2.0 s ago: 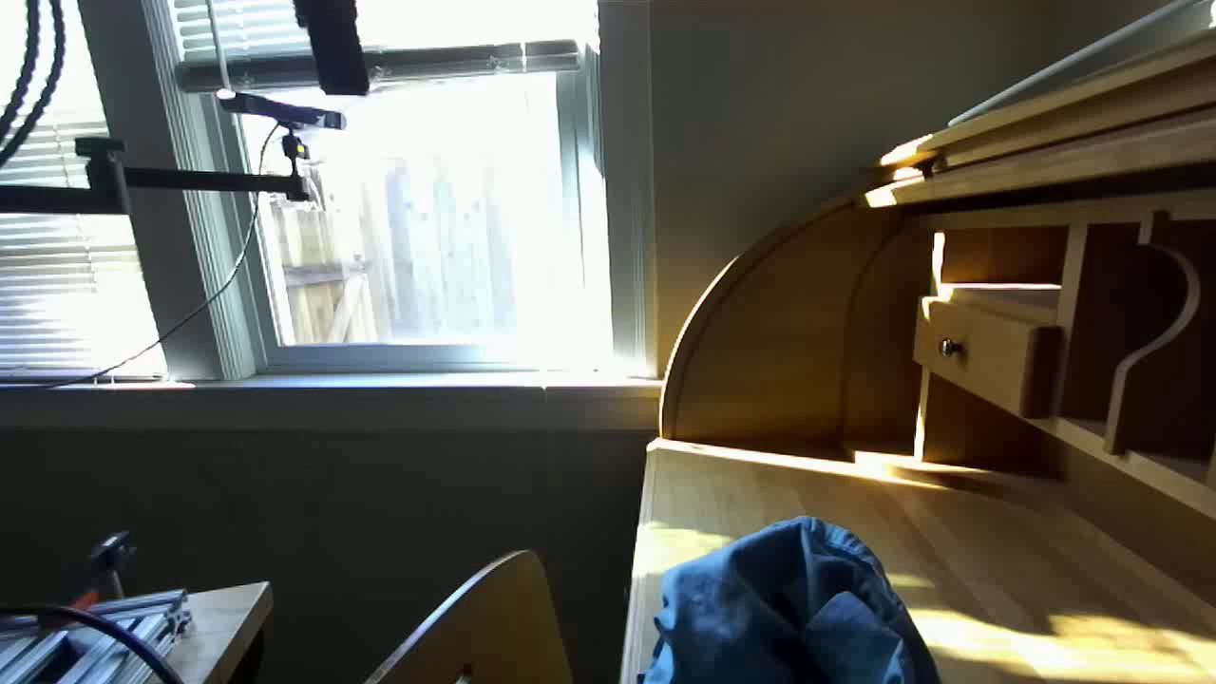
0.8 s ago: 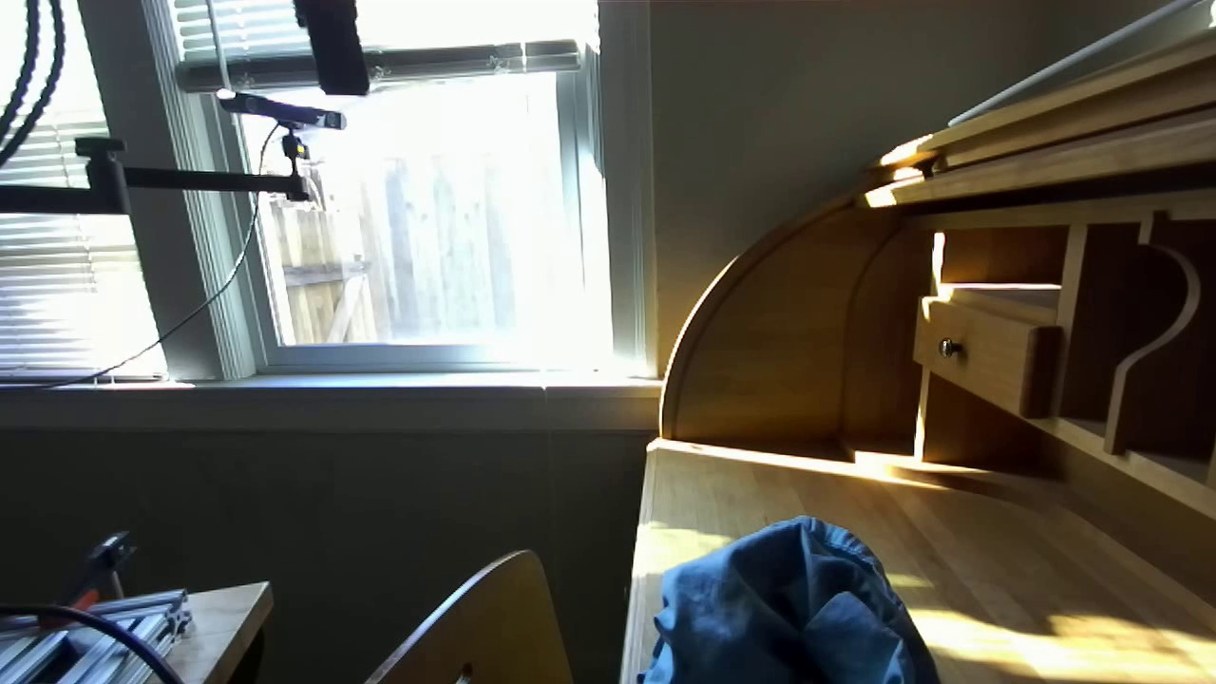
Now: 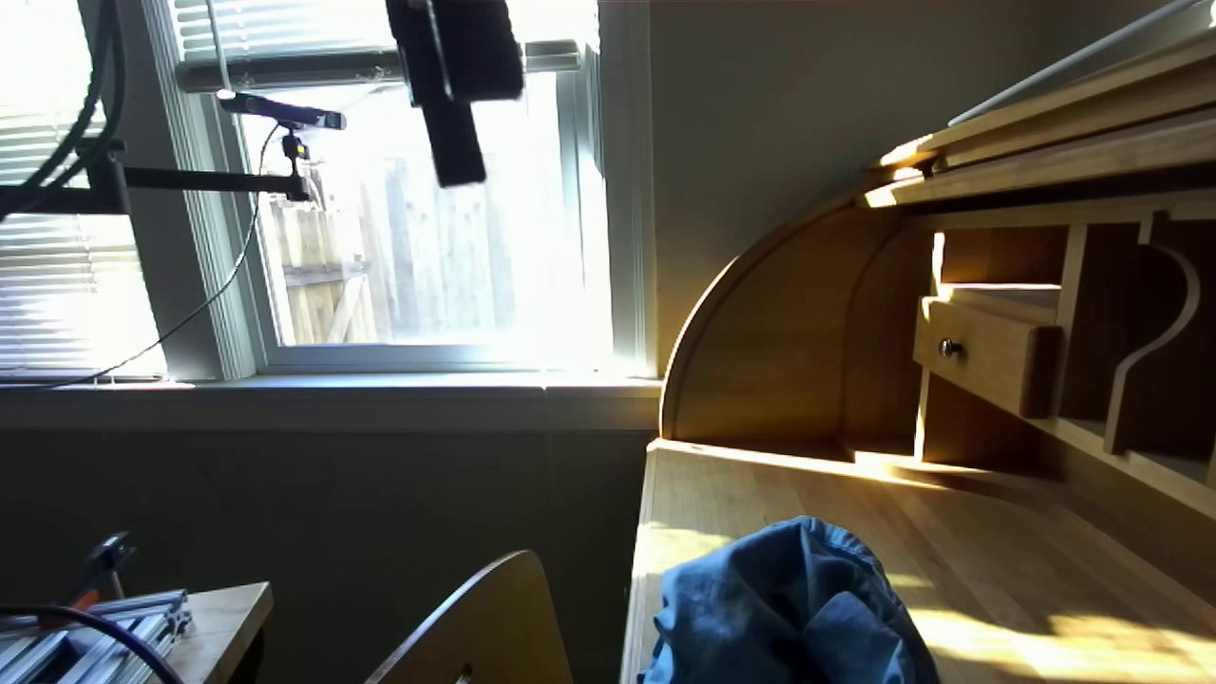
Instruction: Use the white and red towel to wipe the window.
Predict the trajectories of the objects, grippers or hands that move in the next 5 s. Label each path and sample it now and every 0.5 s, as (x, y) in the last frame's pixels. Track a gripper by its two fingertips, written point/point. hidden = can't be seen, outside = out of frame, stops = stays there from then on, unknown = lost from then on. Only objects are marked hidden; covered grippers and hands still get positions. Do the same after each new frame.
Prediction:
gripper: (488, 103)/(465, 183) (589, 297)/(588, 298) (663, 449)/(705, 379) (766, 625)/(838, 479) outside/(975, 583) outside/(1000, 595) outside outside outside outside outside

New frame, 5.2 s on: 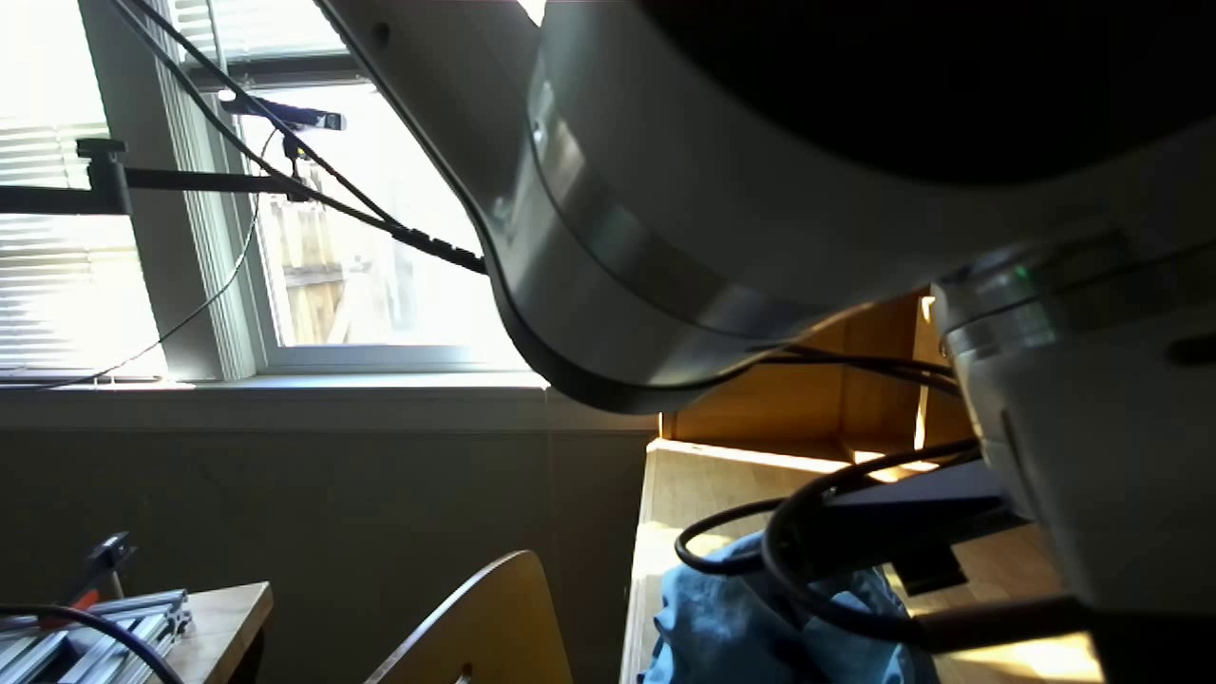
white and red towel: hidden hidden hidden hidden hidden hidden hidden hidden hidden (1185, 628) (1127, 585)
gripper: outside outside outside outside outside outside outside outside outside (1214, 504)/(1201, 490) (969, 363)/(961, 356)

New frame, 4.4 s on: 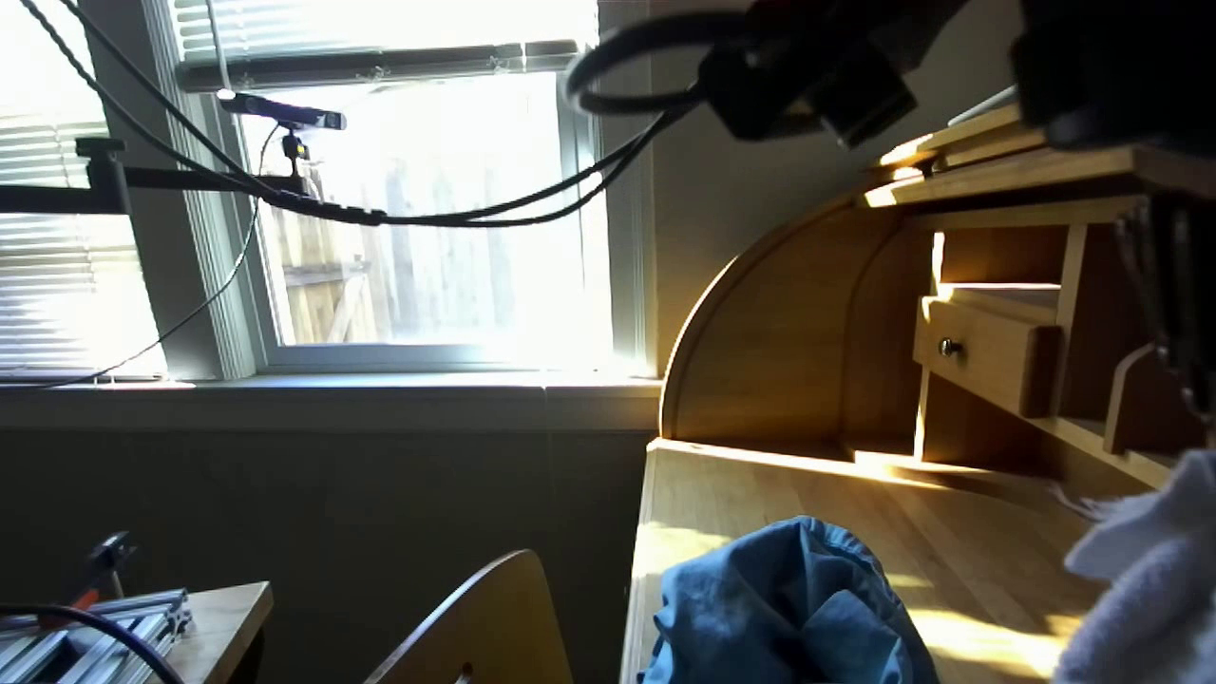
white and red towel: (1197, 637) (1139, 594) (1080, 551) (1025, 431) (908, 285) (782, 244) (707, 238) (679, 235) (644, 243) (562, 241) (520, 238)
blue cloth: (788, 619) (791, 619) (793, 619) (807, 619) (821, 618) stops
gripper: outside (992, 375)/(983, 367) (972, 373)/(963, 366) (975, 274)/(965, 271) (851, 123)/(842, 125) (753, 118)/(744, 119) (691, 133)/(683, 134) (679, 133)/(672, 134) (626, 158)/(620, 159) (554, 159)/(549, 159) (518, 165)/(513, 165)

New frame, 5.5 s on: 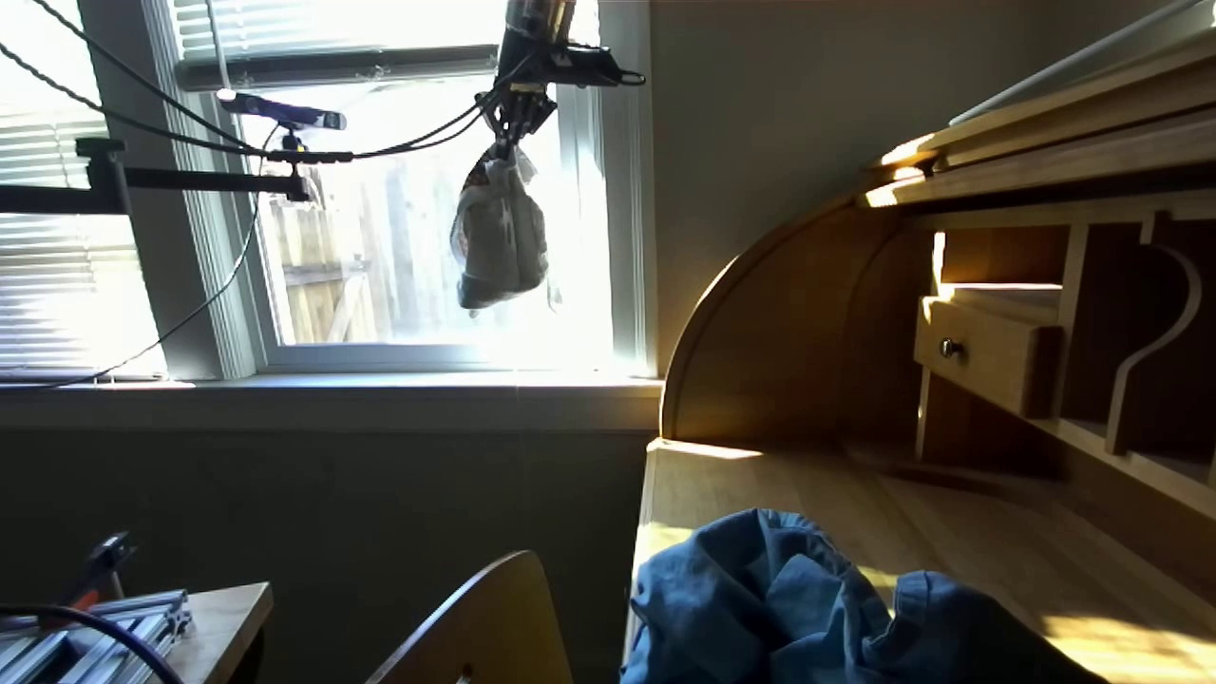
white and red towel: (500, 230) (489, 223) (457, 209) (461, 208) (477, 212) (494, 216) (492, 220) (484, 225) (477, 230) (490, 225) (498, 221)
gripper: (506, 158)/(502, 158) (495, 146)/(490, 146) (464, 123)/(460, 122) (468, 130)/(464, 129) (499, 145)/(495, 145) (501, 147)/(498, 147) (506, 151)/(502, 152) (479, 140)/(475, 140) (487, 165)/(482, 166) (507, 167)/(503, 168) (511, 156)/(507, 158)

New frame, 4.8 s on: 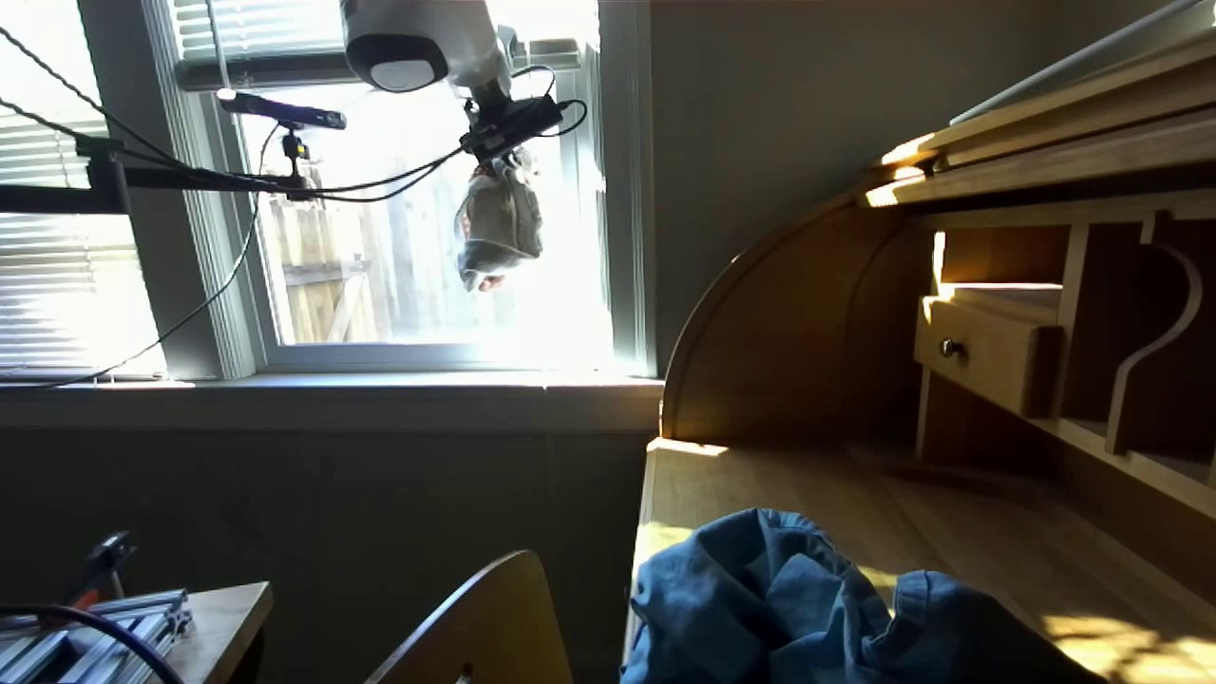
white and red towel: (498, 222) (497, 221) (489, 222) (468, 222) (470, 222) (489, 223) (512, 231) (479, 265) (454, 285) (482, 281) (506, 284)
gripper: (510, 158)/(506, 160) (510, 156)/(507, 159) (501, 159)/(498, 161) (479, 162)/(475, 164) (484, 162)/(480, 163) (515, 161)/(511, 163) (527, 166)/(523, 168) (493, 201)/(489, 201) (475, 220)/(471, 220) (515, 218)/(510, 218) (547, 216)/(542, 217)

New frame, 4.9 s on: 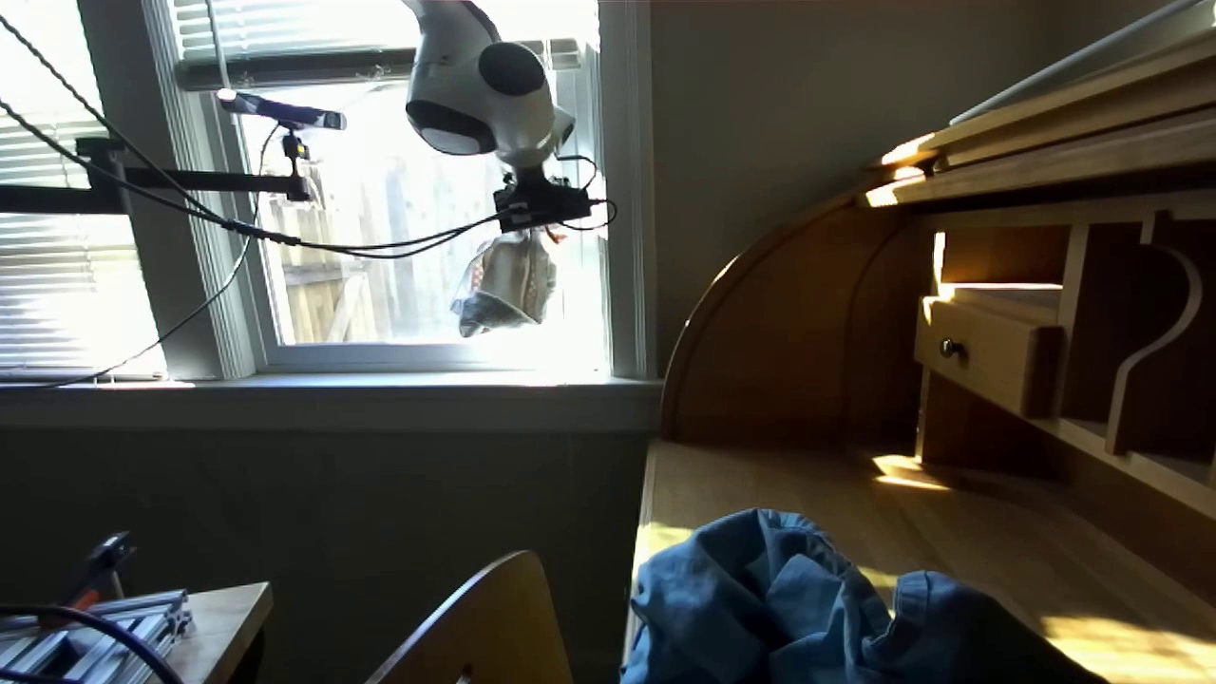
white and red towel: (507, 281) (503, 290) (471, 295) (447, 306) (471, 318) (516, 323) (517, 327) (479, 327) (465, 327) (459, 330) (490, 336)
gripper: (538, 218)/(533, 218) (533, 218)/(528, 219) (485, 229)/(481, 229) (460, 238)/(456, 237) (499, 263)/(495, 262) (544, 257)/(540, 257) (535, 258)/(531, 258) (494, 260)/(490, 260) (474, 258)/(470, 257) (490, 266)/(486, 265) (528, 273)/(523, 273)

